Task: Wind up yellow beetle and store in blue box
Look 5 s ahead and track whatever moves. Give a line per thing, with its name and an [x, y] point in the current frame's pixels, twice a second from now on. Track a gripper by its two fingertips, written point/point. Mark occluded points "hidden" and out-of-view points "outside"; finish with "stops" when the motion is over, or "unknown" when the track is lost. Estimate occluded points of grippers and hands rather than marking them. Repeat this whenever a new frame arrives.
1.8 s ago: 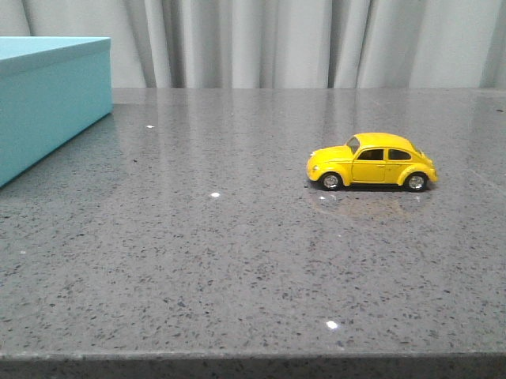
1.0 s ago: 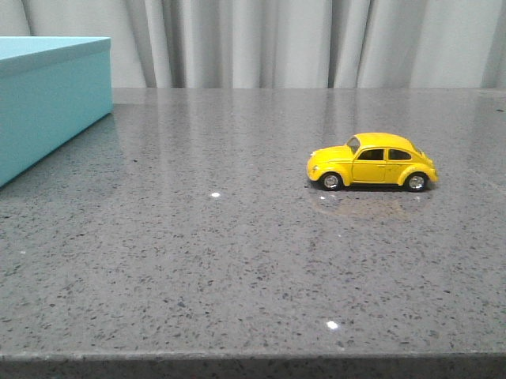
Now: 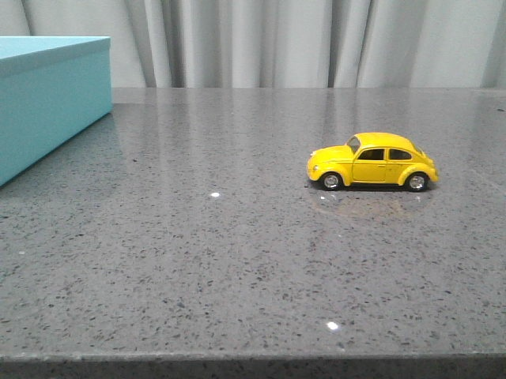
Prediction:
right gripper: outside outside outside outside outside outside [375, 74]/[450, 81] [357, 87]/[430, 95] [353, 115]/[425, 120] [357, 134]/[429, 135] [356, 142]/[428, 142]

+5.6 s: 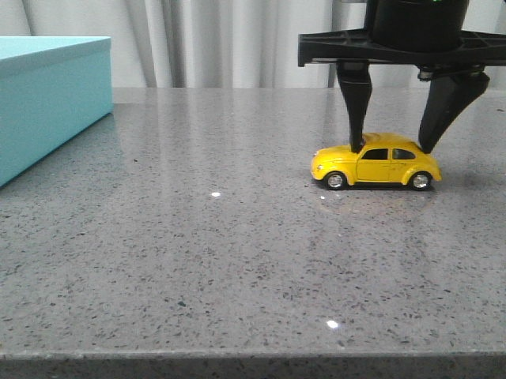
yellow toy beetle car: [376, 162] [451, 157] [470, 156] [269, 156] [163, 156] [121, 156] [87, 156] [87, 156] [87, 156] [87, 156] [98, 124]
left gripper: outside outside outside outside outside outside outside [95, 88]/[105, 54] [98, 137]/[111, 103] [104, 167]/[115, 135] [117, 126]/[123, 102]
right gripper: [356, 152]/[426, 152] [436, 146]/[504, 144] [476, 82]/[504, 84] outside outside outside outside outside outside outside outside

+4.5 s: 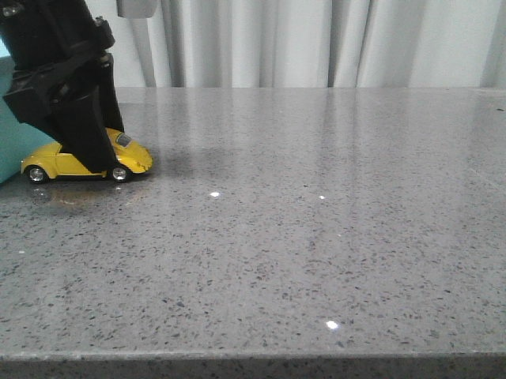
yellow toy beetle car: [87, 156] [98, 124] hidden hidden hidden hidden hidden hidden hidden hidden hidden
left gripper: [104, 167]/[115, 135] [117, 126]/[123, 102] outside outside outside outside outside outside outside outside outside

